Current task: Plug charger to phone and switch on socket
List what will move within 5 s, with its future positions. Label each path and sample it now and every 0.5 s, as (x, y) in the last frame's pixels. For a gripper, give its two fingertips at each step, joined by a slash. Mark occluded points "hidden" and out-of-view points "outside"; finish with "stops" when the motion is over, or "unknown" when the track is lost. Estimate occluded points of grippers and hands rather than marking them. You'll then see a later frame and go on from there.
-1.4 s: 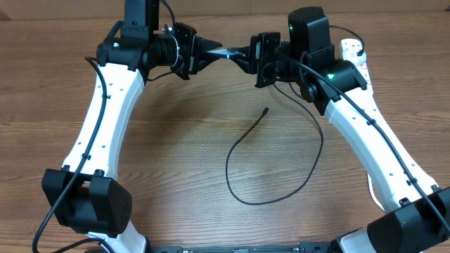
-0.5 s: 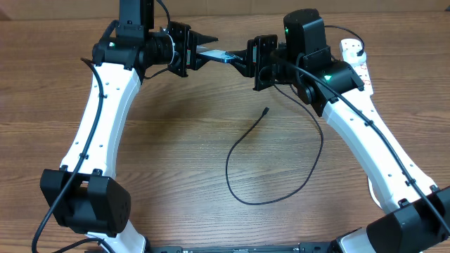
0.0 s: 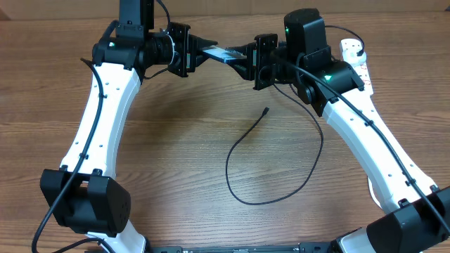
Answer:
Galaxy smartphone: (222, 54) (213, 62) (203, 69) (193, 77) (198, 86) (202, 96) stops
robot's left gripper: (214, 51)/(214, 46) (209, 47)/(209, 47) (193, 47)/(194, 47) (194, 80)/(194, 80) (206, 99)/(206, 99) (203, 98)/(203, 98) stops
robot's right gripper: (229, 53)/(229, 62) (227, 44)/(229, 67) (254, 52)/(265, 80) (260, 104)/(291, 118) (259, 118)/(289, 129) (256, 136)/(285, 143) (255, 115)/(277, 121) (259, 113)/(271, 118) (261, 110)/(272, 117) (262, 110)/(273, 116) (259, 114)/(269, 120)

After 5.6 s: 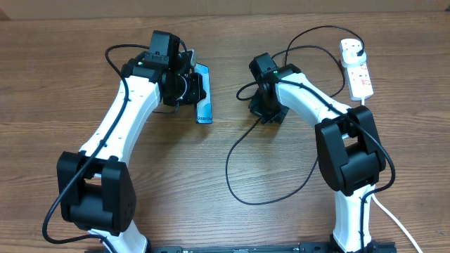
Galaxy smartphone: (202, 93) (209, 92) (207, 85) (200, 74) (193, 63) (189, 59) stops
black charger cable: (292, 115) (292, 116) (291, 118) (290, 119) (289, 120) (291, 122) (295, 124) stops
robot's left gripper: (203, 95)/(203, 95) (206, 96)/(206, 96) (204, 77)/(204, 77) (190, 61)/(190, 61) stops
robot's right gripper: (263, 117)/(265, 118) (261, 117)/(261, 117) (250, 114)/(250, 114) (230, 117)/(230, 117) (220, 128)/(220, 128) (249, 127)/(249, 127) (253, 130)/(266, 134) (253, 131)/(276, 137) (262, 130)/(288, 140) (268, 129)/(279, 136) (264, 130)/(274, 136)

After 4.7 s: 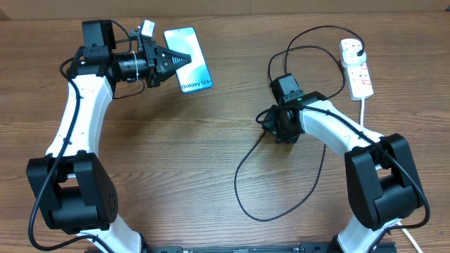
Galaxy smartphone: (188, 60) (188, 60) (188, 60) (188, 60) (188, 60) (188, 60) (188, 60) (188, 60) (188, 60) (190, 61) (198, 63)
robot's right gripper: (268, 128)/(279, 134) (266, 131)/(273, 135) (268, 132)/(274, 135) (272, 135)/(277, 138) (274, 134)/(274, 134) (277, 133)/(277, 133) (268, 130)/(282, 137) (275, 131)/(281, 134) (276, 132)/(276, 132) (253, 124)/(253, 124) (235, 130)/(235, 130)

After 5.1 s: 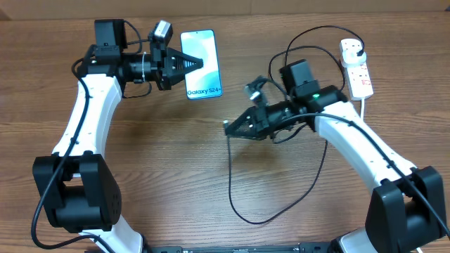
black charger cable: (291, 124) (288, 122) (284, 119) (283, 116) stops
robot's right gripper: (228, 134)/(228, 134) (218, 139)/(218, 139) (212, 121)/(212, 121) (211, 116)/(211, 116) stops

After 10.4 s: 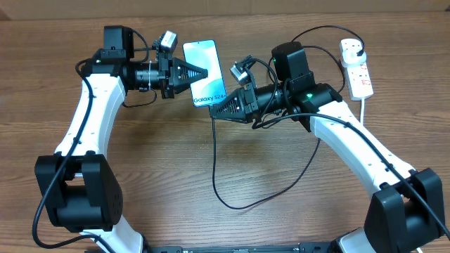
Galaxy smartphone: (205, 73) (204, 73) (204, 72) (204, 72) (204, 71) (204, 71) (207, 73) (214, 76) (213, 76) (204, 72) (204, 72)
robot's left gripper: (207, 76)/(207, 76) (207, 76)/(207, 76) (208, 77)/(208, 77) (209, 78)/(209, 78) (209, 78)/(209, 78) (210, 79)/(210, 79) (211, 80)/(211, 80) (221, 85)/(221, 85) (219, 84)/(219, 83) (209, 79)/(209, 79) (209, 79)/(209, 79)
robot's right gripper: (213, 113)/(213, 113) (212, 112)/(212, 112) (213, 111)/(213, 111) (212, 110)/(212, 110) (212, 109)/(212, 109) (212, 108)/(212, 109) (211, 107)/(214, 110) (214, 102)/(217, 105) (214, 104)/(219, 109) stops

